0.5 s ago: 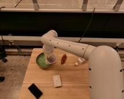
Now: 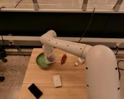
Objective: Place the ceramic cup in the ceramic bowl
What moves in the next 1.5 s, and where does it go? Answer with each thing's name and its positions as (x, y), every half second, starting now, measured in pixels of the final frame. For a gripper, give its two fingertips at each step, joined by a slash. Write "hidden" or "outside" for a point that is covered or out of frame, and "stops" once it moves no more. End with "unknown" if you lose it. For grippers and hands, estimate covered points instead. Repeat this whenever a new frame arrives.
white ceramic cup: (51, 59) (51, 58) (49, 59) (48, 59)
robot gripper: (46, 59)/(48, 58) (46, 57)/(48, 57) (43, 54)/(48, 56) (40, 51)/(49, 55)

